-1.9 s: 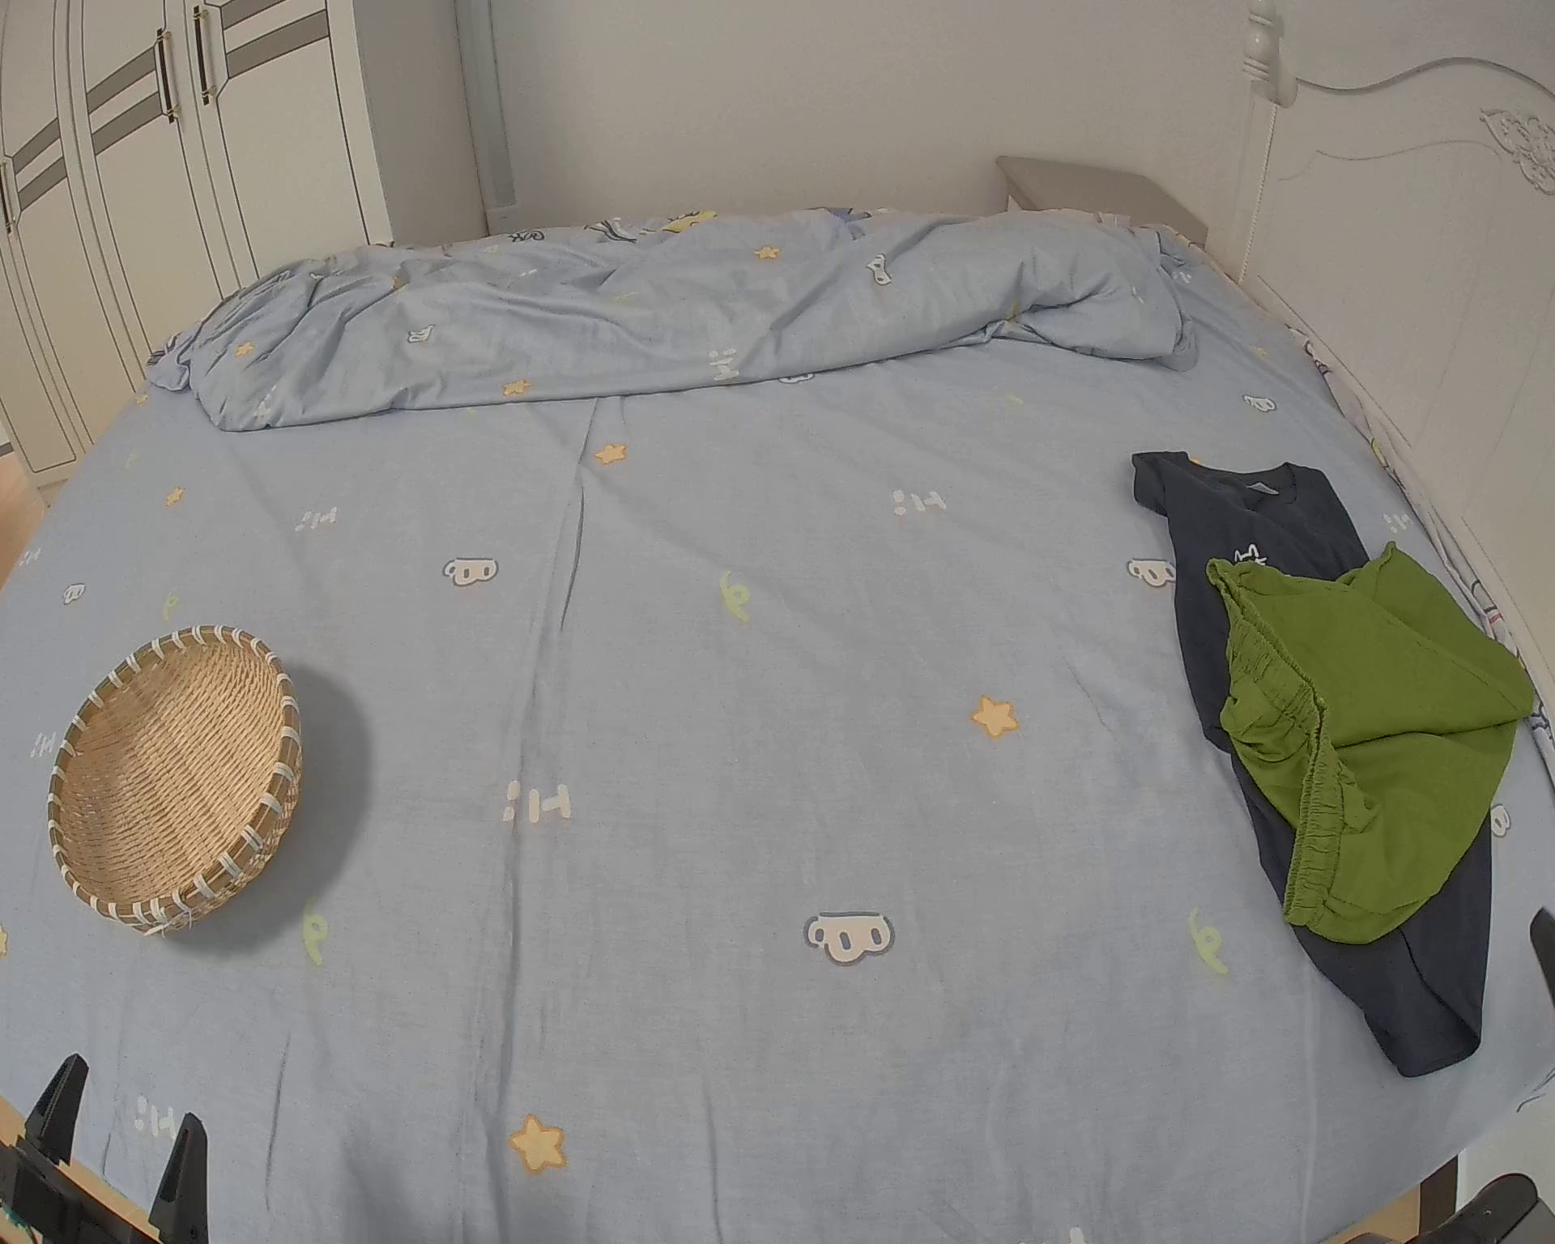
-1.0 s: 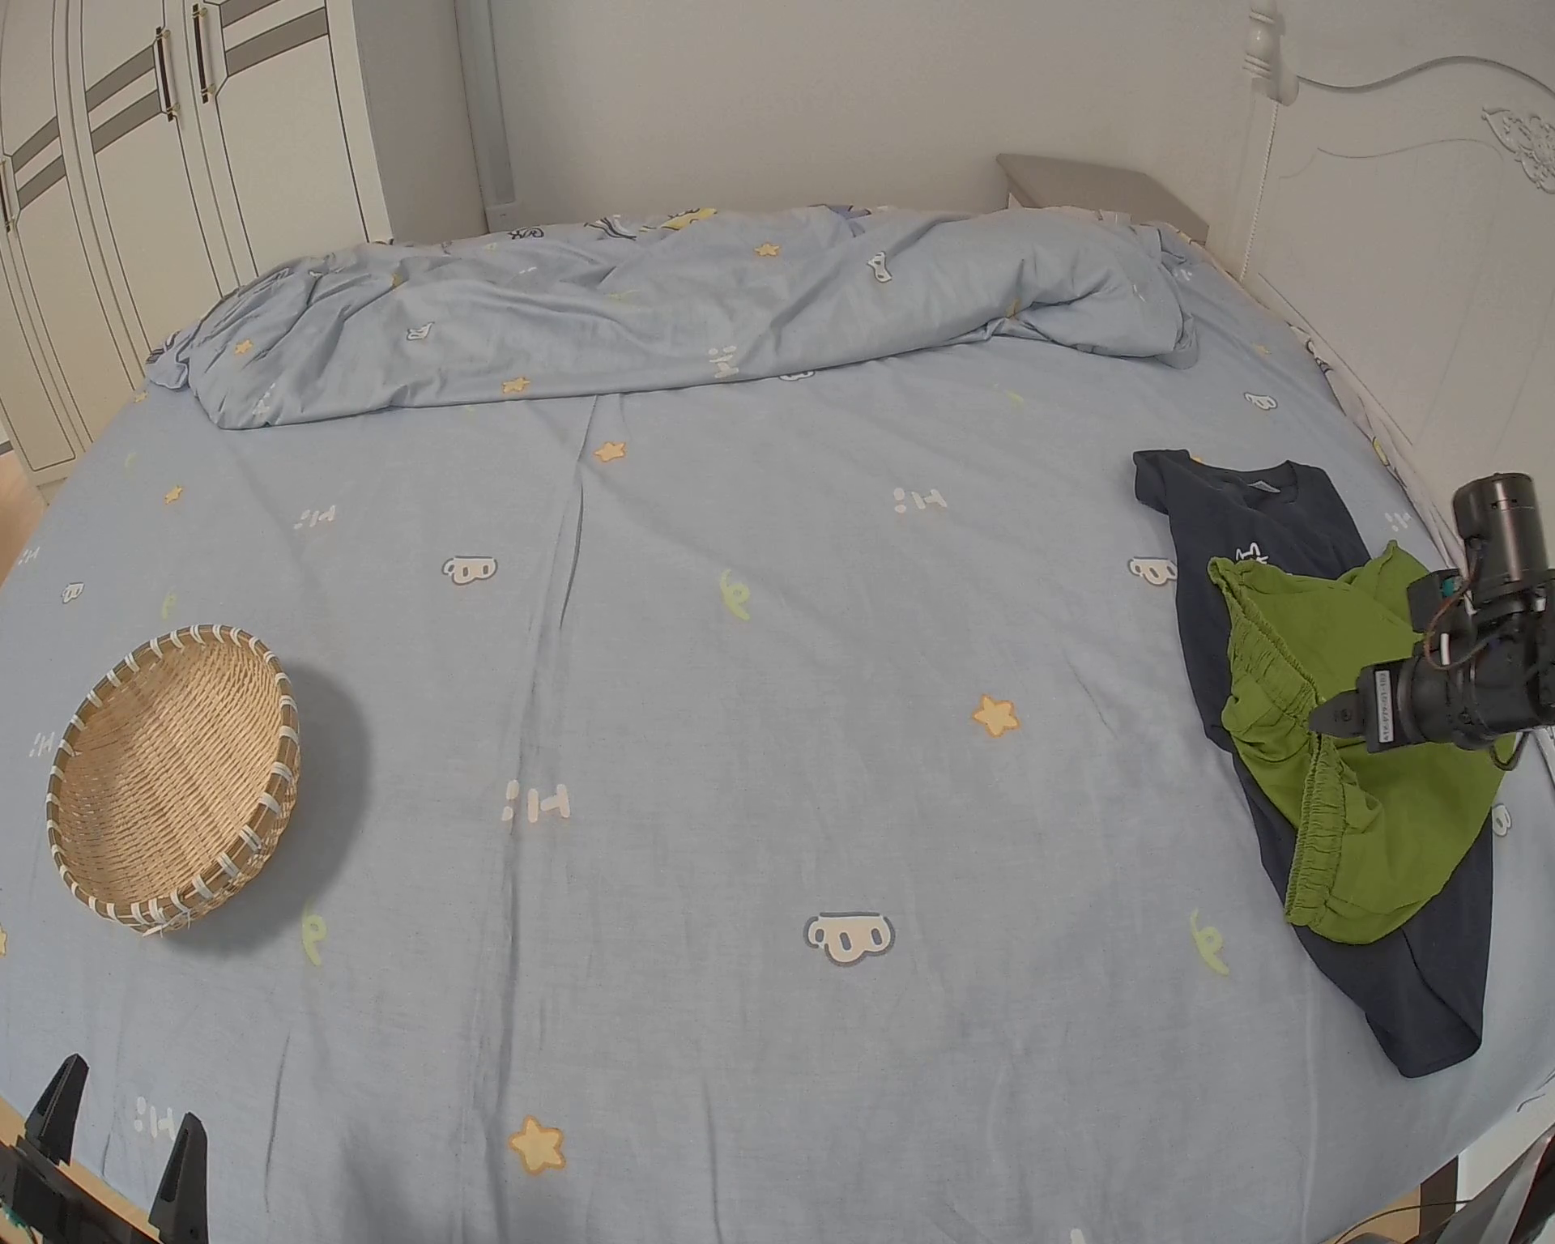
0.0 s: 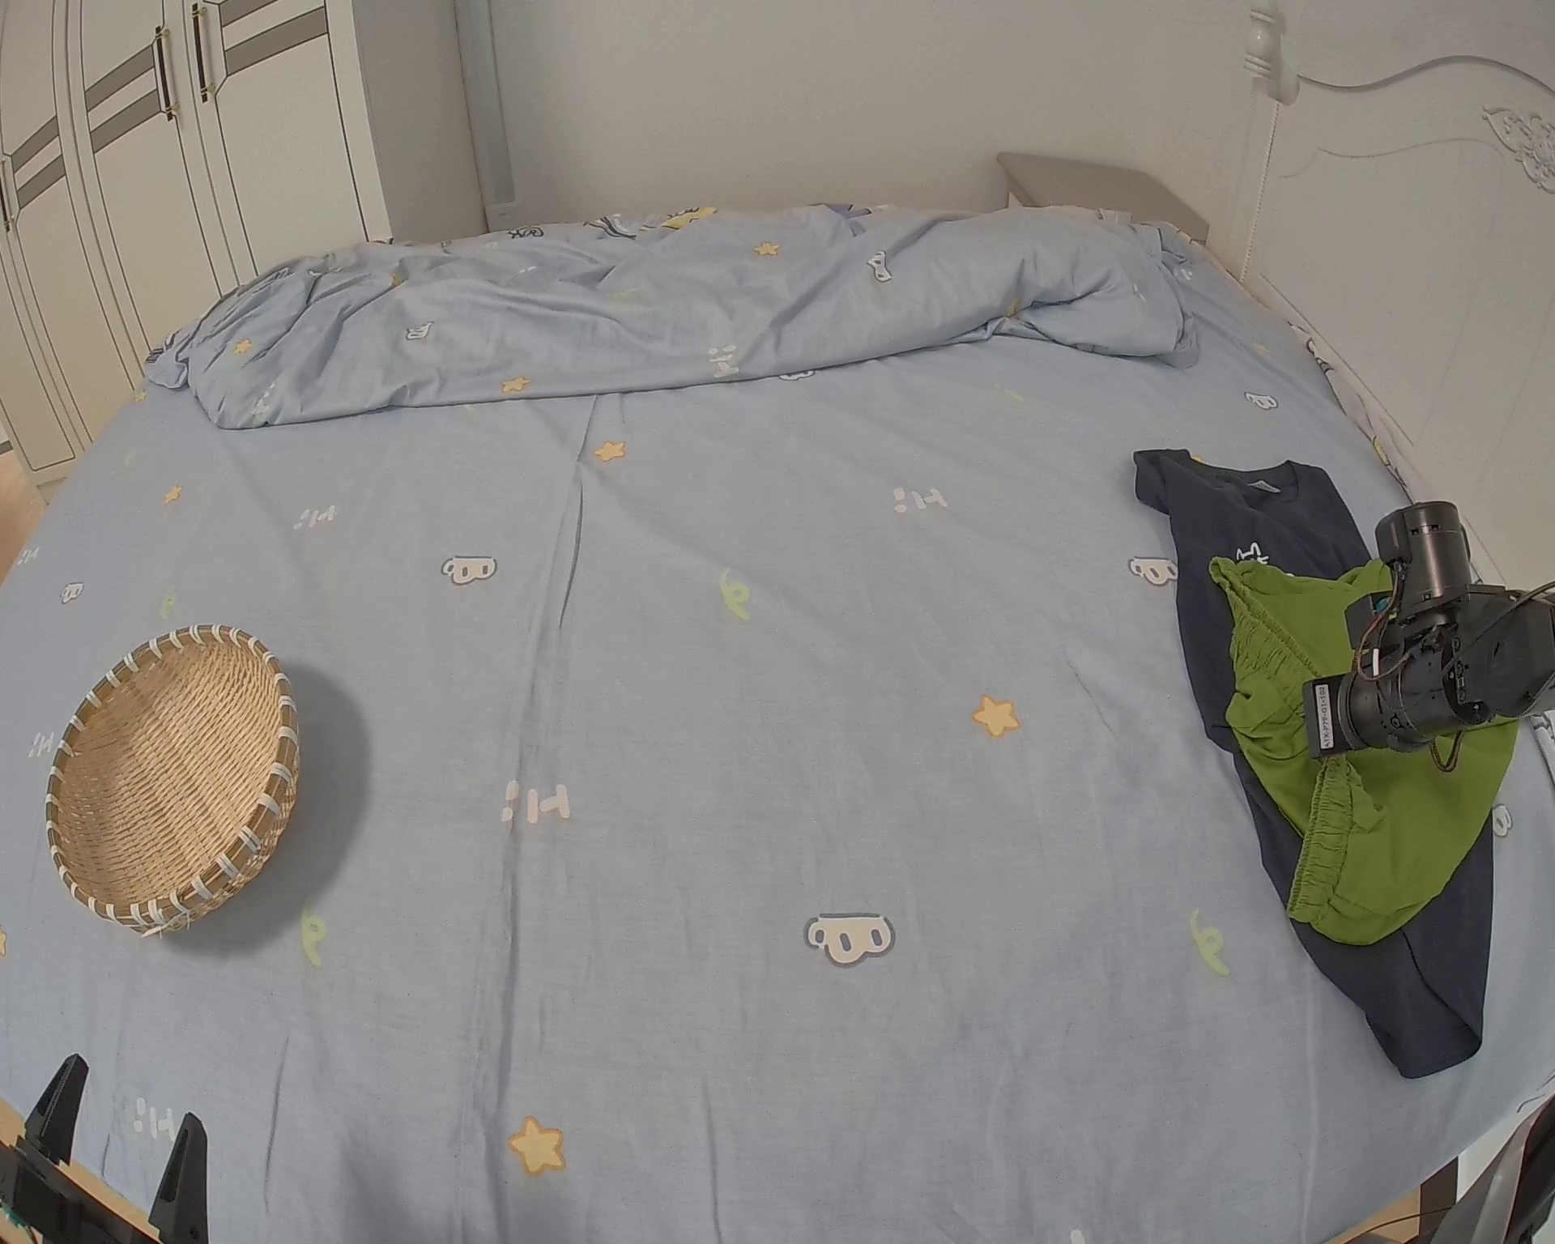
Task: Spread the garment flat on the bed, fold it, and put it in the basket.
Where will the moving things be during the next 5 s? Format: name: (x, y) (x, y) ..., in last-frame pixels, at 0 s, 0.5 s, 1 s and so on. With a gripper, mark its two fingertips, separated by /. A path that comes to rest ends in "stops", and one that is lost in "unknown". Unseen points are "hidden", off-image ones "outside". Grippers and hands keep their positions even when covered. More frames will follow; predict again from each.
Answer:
green shorts: (1368, 736) (1385, 717) (1283, 764) (1122, 825) (957, 882) (921, 900) (884, 918) stops
robot's left gripper: (82, 1053)/(194, 1114) (82, 1053)/(194, 1114) (82, 1053)/(194, 1114) (82, 1053)/(194, 1114) (82, 1053)/(194, 1114) (82, 1053)/(194, 1114) (82, 1053)/(196, 1115) (46, 1024)/(146, 1083) (90, 911)/(141, 980) (367, 934)/(439, 936) (505, 964)/(576, 969)
robot's right gripper: (1314, 723)/(1324, 721) (1292, 702)/(1303, 703) (1232, 636)/(1243, 640) (965, 557)/(981, 562) (700, 681)/(794, 678) (619, 886)/(796, 832) (916, 845)/(1050, 818) (1177, 863)/(1258, 868) (1192, 853)/(1268, 859) (1194, 849)/(1270, 855) (1193, 862)/(1269, 866)

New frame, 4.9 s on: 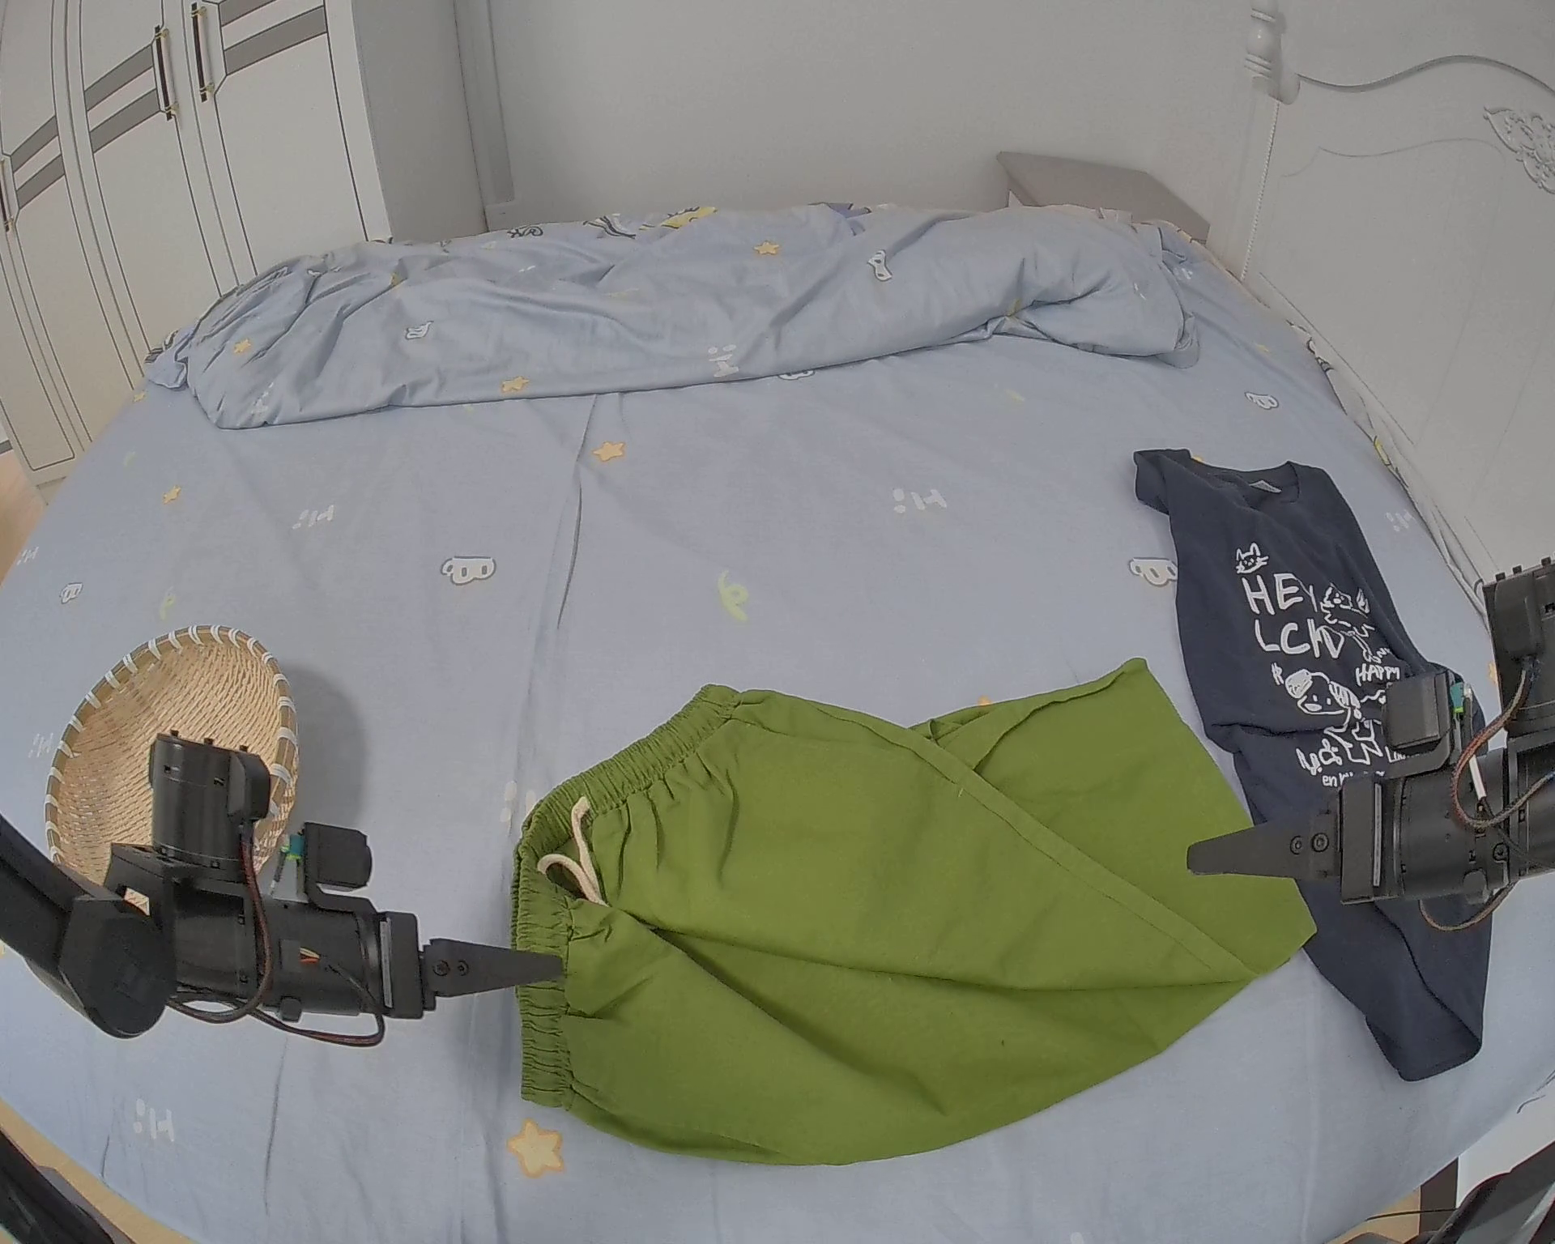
green shorts: (884, 918) (884, 918) (884, 920) (882, 920) (858, 914) (791, 931) (779, 937) stops
robot's left gripper: (484, 957)/(555, 961) (549, 987)/(620, 993) (567, 1045)/(637, 1051) (580, 1070)/(597, 1071) (501, 1058)/(507, 1057) (335, 1023)/(340, 1019) (340, 1022)/(345, 1018) stops
robot's right gripper: (1193, 859)/(1270, 863) (1195, 877)/(1272, 877) (1197, 880)/(1274, 879) (1198, 880)/(1274, 878) (1199, 877)/(1274, 877) (1193, 947)/(1273, 945) (1176, 1119)/(1244, 1083) (1129, 1156)/(1198, 1104) (1079, 1126)/(1151, 1073) (1076, 1097)/(1136, 1053) (1115, 1084)/(1123, 1078)

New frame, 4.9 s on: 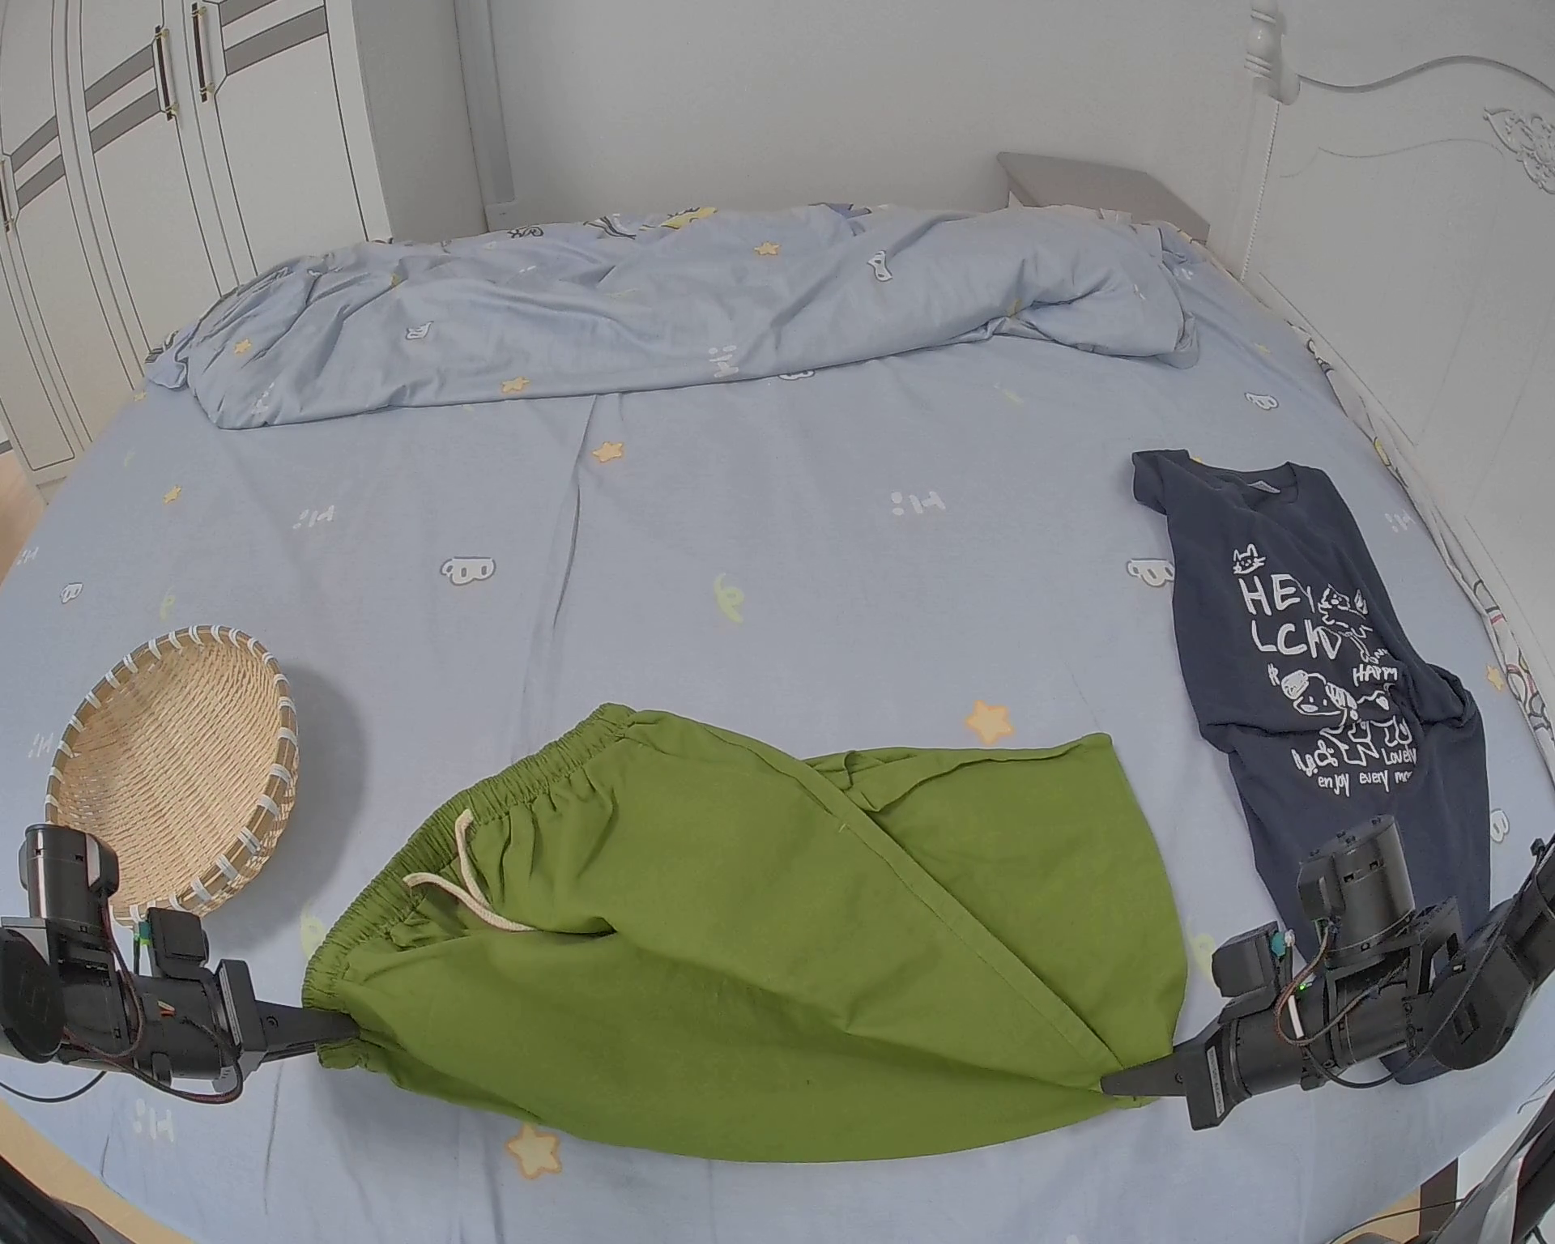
green shorts: (780, 938) (787, 980) (794, 1023) (801, 1046) (802, 1050) (802, 1050) (802, 1050) (802, 1050) (802, 1050) (784, 1030) (761, 1011)
robot's left gripper: (348, 1026)/(353, 1021) (351, 1096)/(357, 1093) (342, 1161)/(349, 1161) (361, 1199)/(370, 1199) (326, 1188)/(400, 1192) (273, 979)/(347, 957) (412, 760)/(502, 722) (548, 818)/(643, 791) (604, 846)/(622, 841) (541, 781)/(549, 778) (456, 751)/(464, 747)
robot's right gripper: (1107, 1084)/(1115, 1078) (1167, 1134)/(1175, 1127) (1187, 1140)/(1195, 1134) (1174, 1170)/(1183, 1163) (1139, 1198)/(1215, 1139) (1212, 1072)/(1285, 1026) (1222, 861)/(1293, 835) (1198, 858)/(1271, 836) (1194, 864)/(1268, 843) (1191, 839)/(1264, 821) (1171, 856)/(1242, 843)

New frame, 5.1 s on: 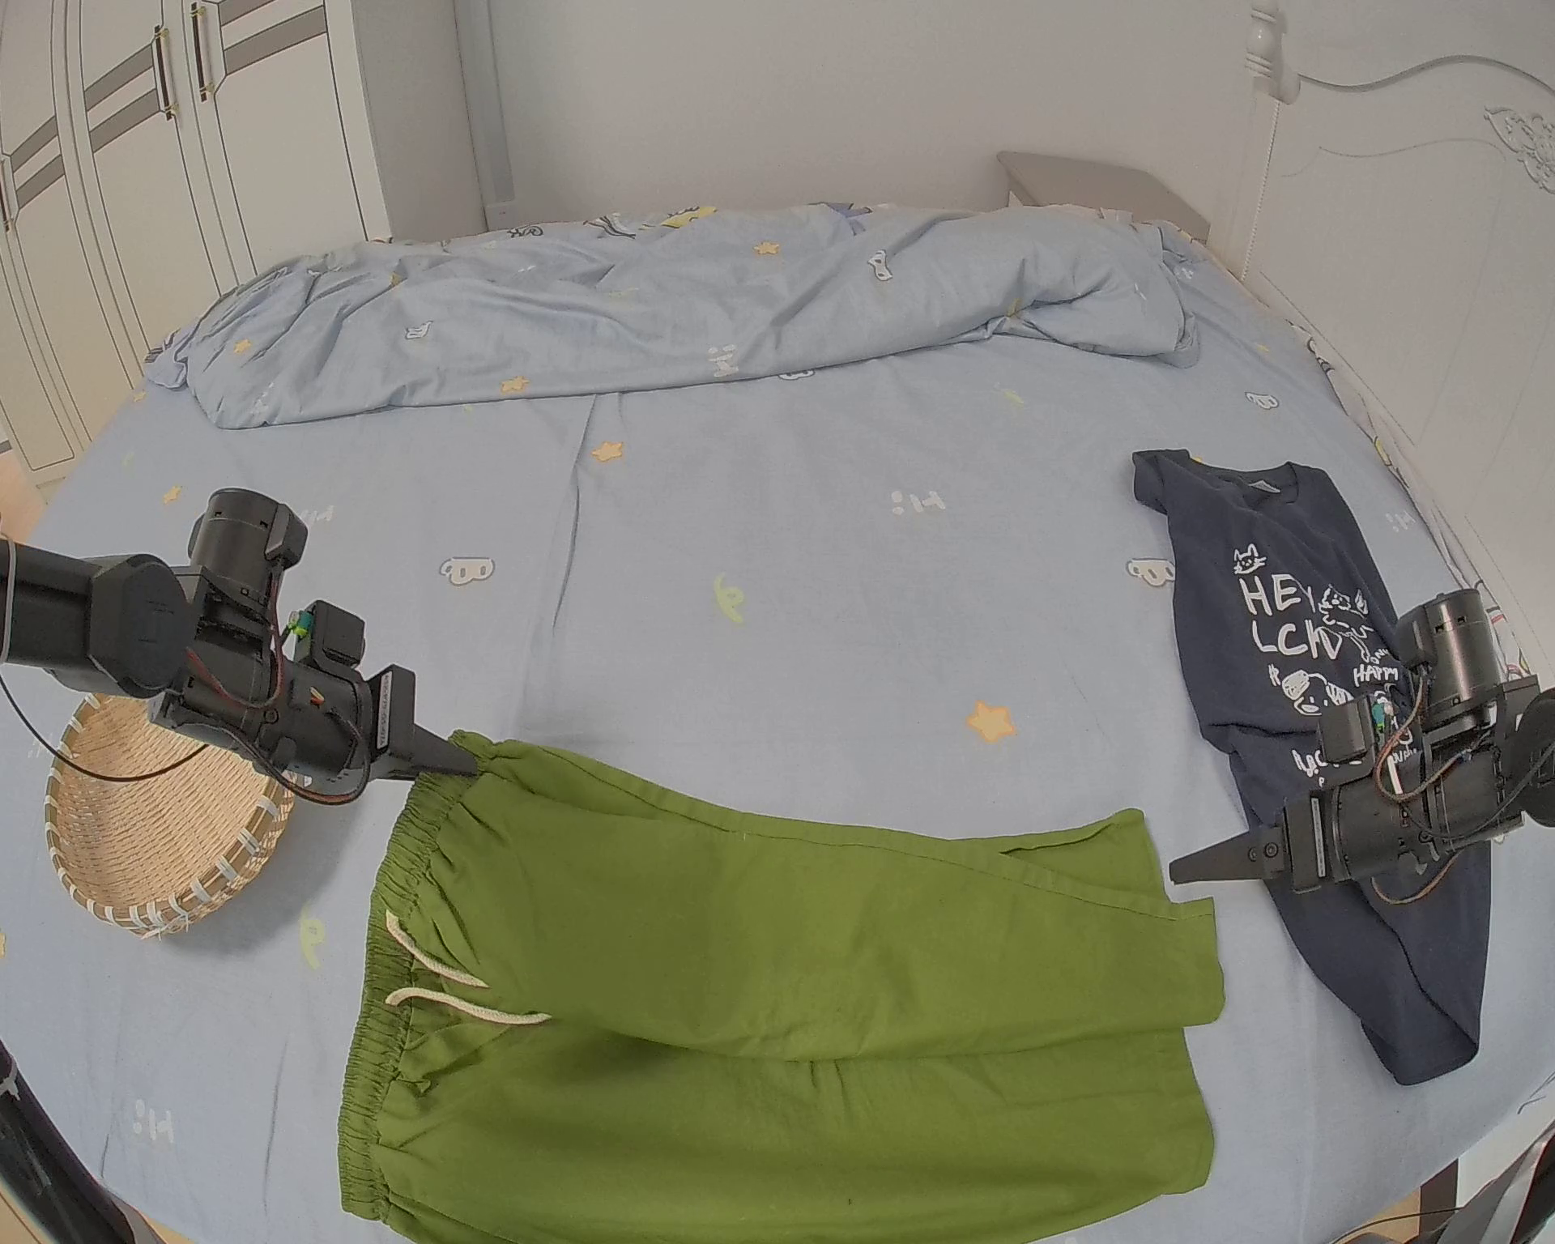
green shorts: (763, 1016) (763, 1020) (763, 1020) (763, 1020) (761, 1006) (770, 965) (777, 899) (776, 883) stops
robot's left gripper: (465, 765)/(473, 762) (461, 778)/(469, 775) (459, 775)/(467, 772) (459, 774)/(467, 771) (447, 759)/(455, 756) (424, 705)/(431, 702) (400, 667)/(408, 664) (386, 652)/(393, 648) (385, 651)/(392, 647) (384, 633)/(392, 630) (390, 635)/(406, 629)
robot's right gripper: (1175, 871)/(1244, 859) (1170, 910)/(1234, 908) (1147, 923)/(1209, 921) (1169, 935)/(1173, 934) (1179, 868)/(1183, 868) (1149, 713)/(1155, 712) (1120, 566)/(1127, 567) (1065, 526)/(1071, 526) (1050, 505)/(1057, 504) (1025, 527)/(1031, 526) (1011, 543)/(1025, 542)

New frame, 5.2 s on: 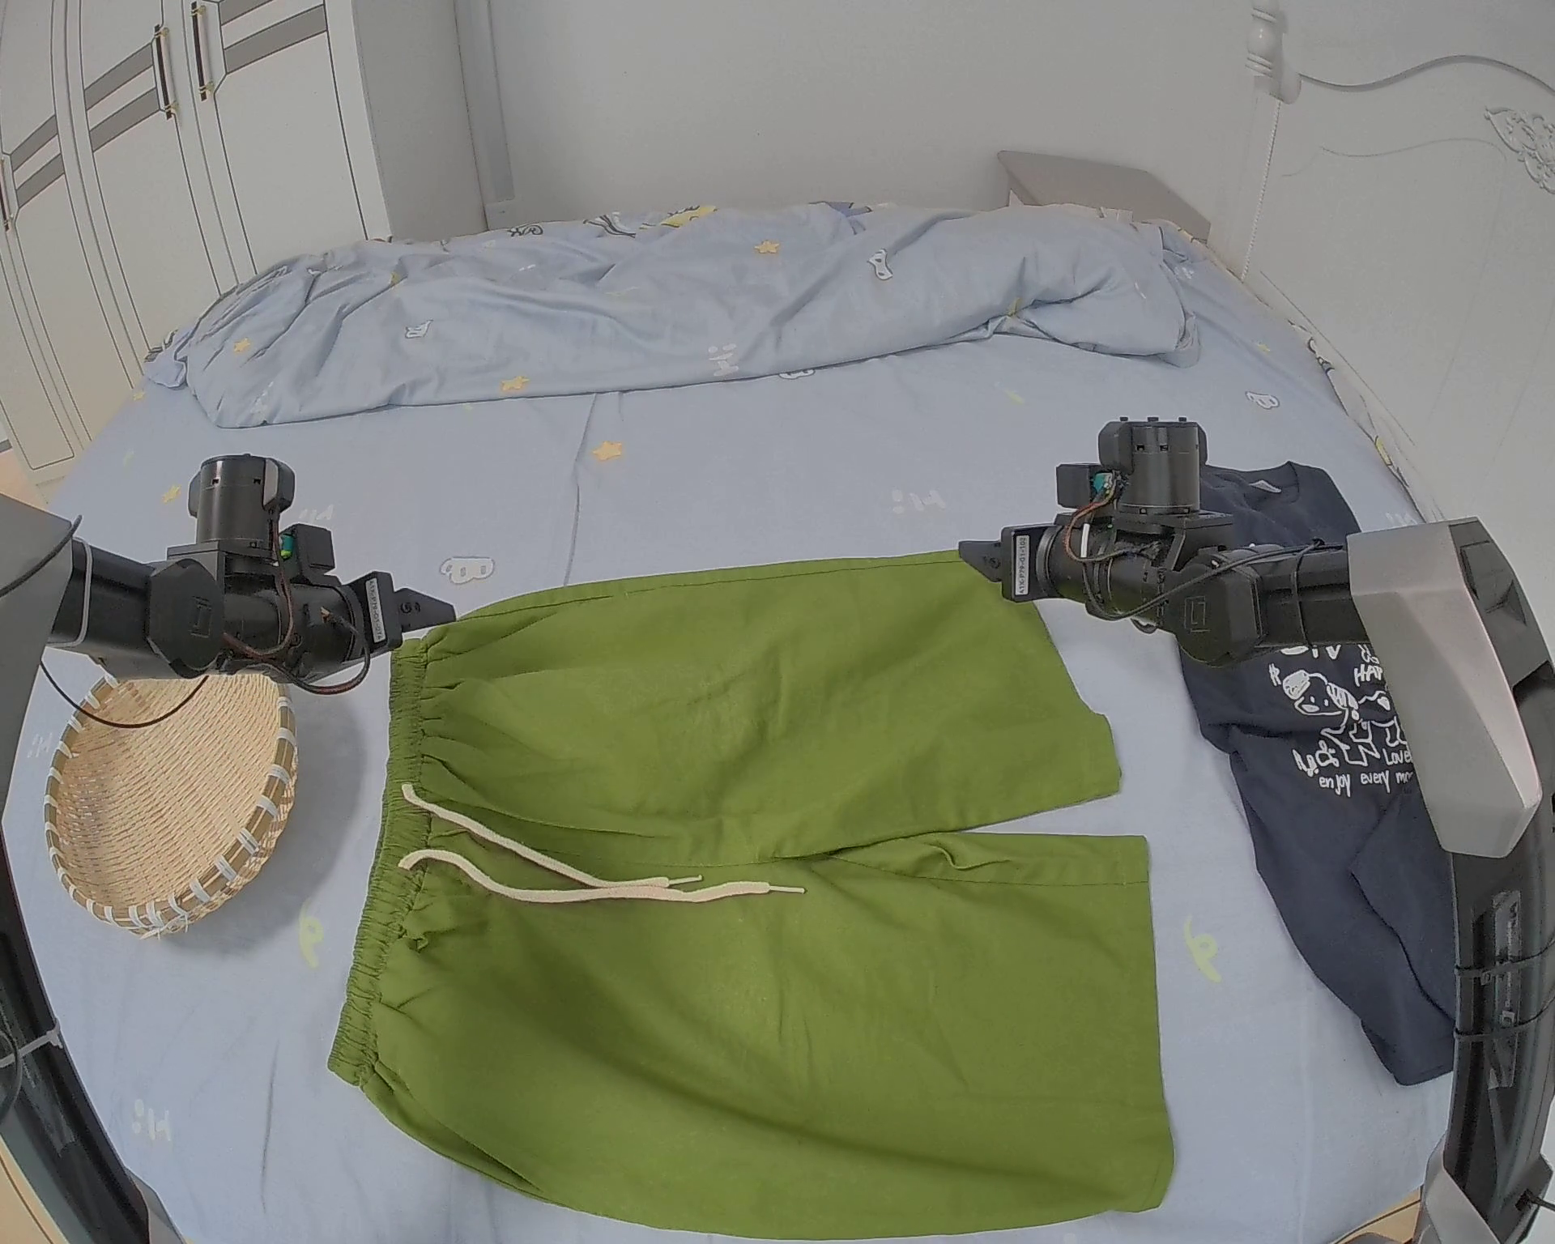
robot's left gripper: (376, 639)/(449, 612) (366, 642)/(454, 603) (335, 847)/(420, 810) (316, 1055)/(392, 1023) (343, 1064)/(419, 1033) (370, 1050)/(435, 1014) (385, 1045)/(400, 1038) (337, 1050)/(344, 1048) (330, 1063)/(337, 1061) stops
robot's right gripper: (969, 547)/(1048, 540) (1008, 527)/(1102, 532) (1087, 686)/(1181, 706) (1129, 806)/(1218, 827) (1133, 808)/(1222, 828) (1134, 808)/(1223, 828) (1134, 808)/(1223, 829) (1132, 855)/(1220, 870) (1123, 1081)/(1194, 1077) (1079, 1184)/(1150, 1159) (1052, 1215)/(1126, 1187)

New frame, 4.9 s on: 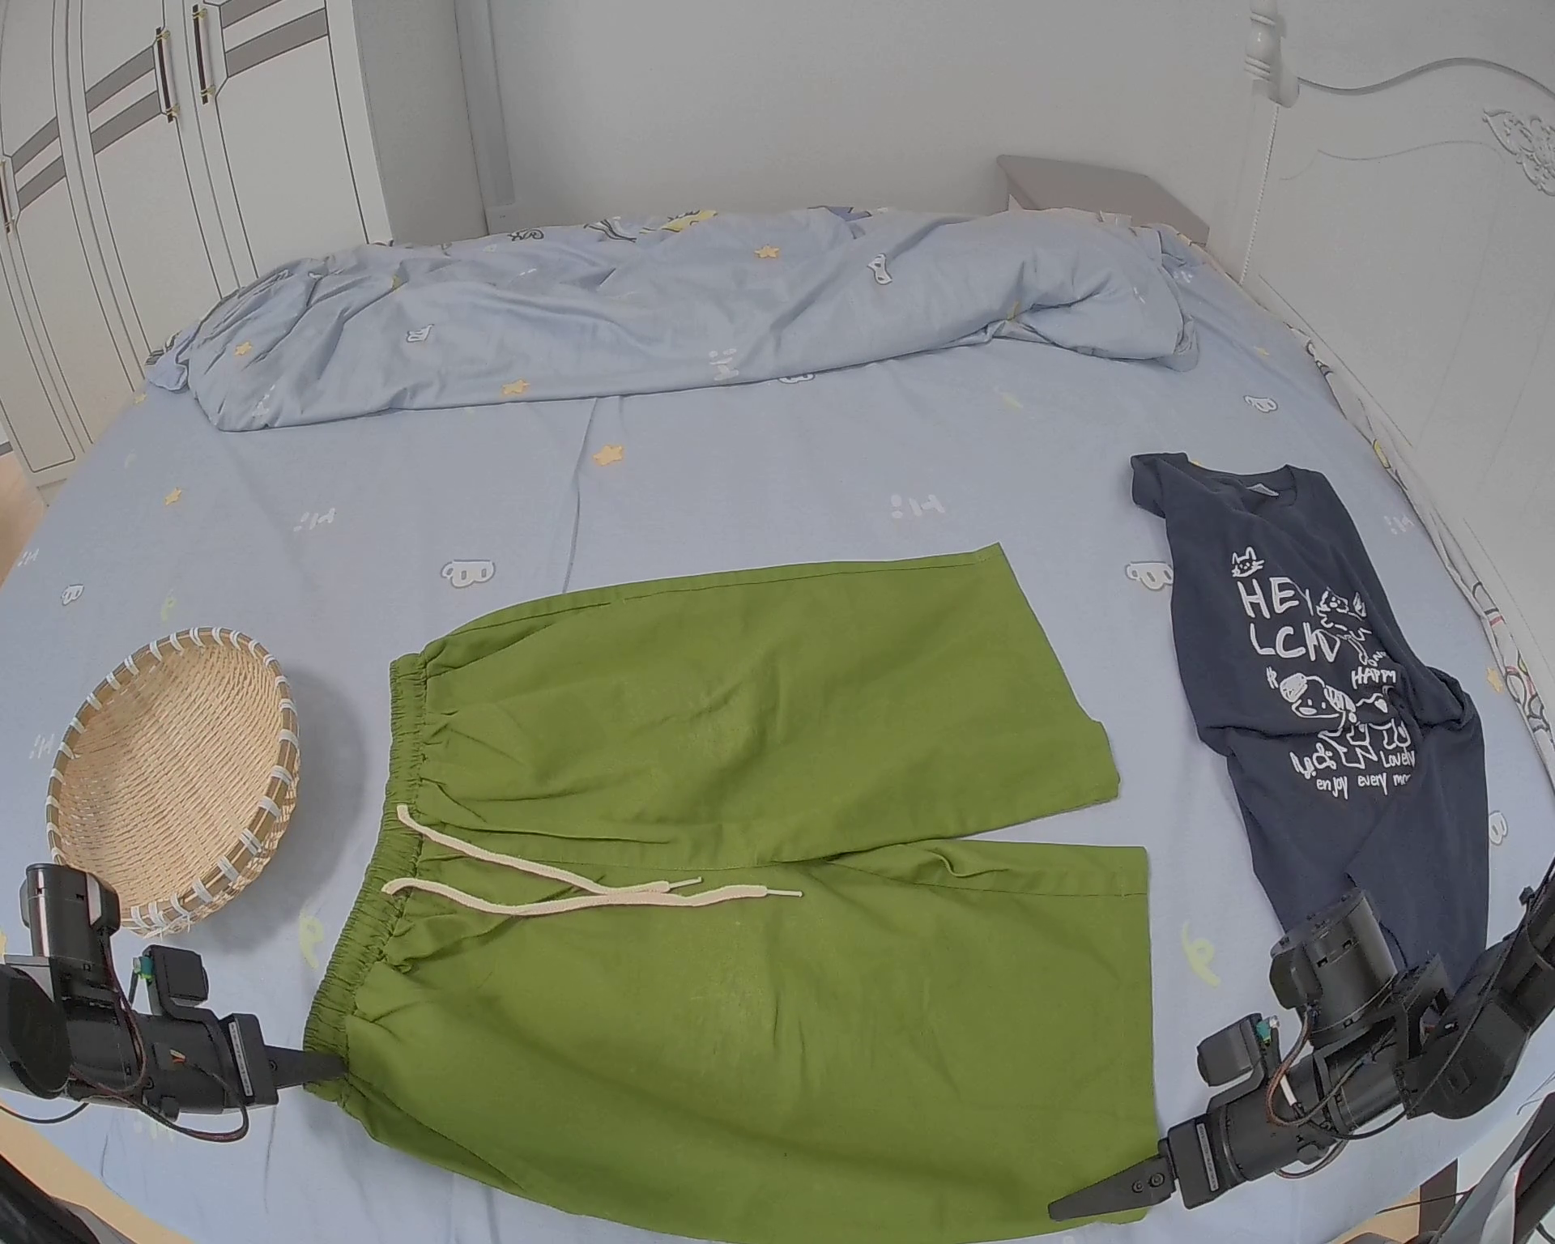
green shorts: (756, 894) (756, 894) (764, 896) (757, 853) (756, 763) (764, 712) (748, 695) (748, 699) (748, 706) stops
robot's left gripper: (333, 1062)/(340, 1061) (333, 1062)/(339, 1060) (334, 1064)/(341, 1062) (332, 1005)/(339, 1001) (310, 784)/(317, 778) (345, 685)/(352, 677) (355, 661)/(362, 653) (367, 661)/(374, 654) (381, 674)/(388, 667) (388, 688)/(401, 676) (406, 699)/(477, 624)
robot's right gripper: (1055, 1215)/(1129, 1187) (1087, 1215)/(1106, 1208) (1120, 1216)/(1127, 1213) (1121, 1053)/(1129, 1051) (1116, 685)/(1125, 687) (1101, 525)/(1109, 528) (1062, 503)/(1071, 505) (1049, 528)/(1058, 529) (1041, 562)/(1050, 563) (1026, 575)/(1055, 580) (982, 589)/(1081, 603)

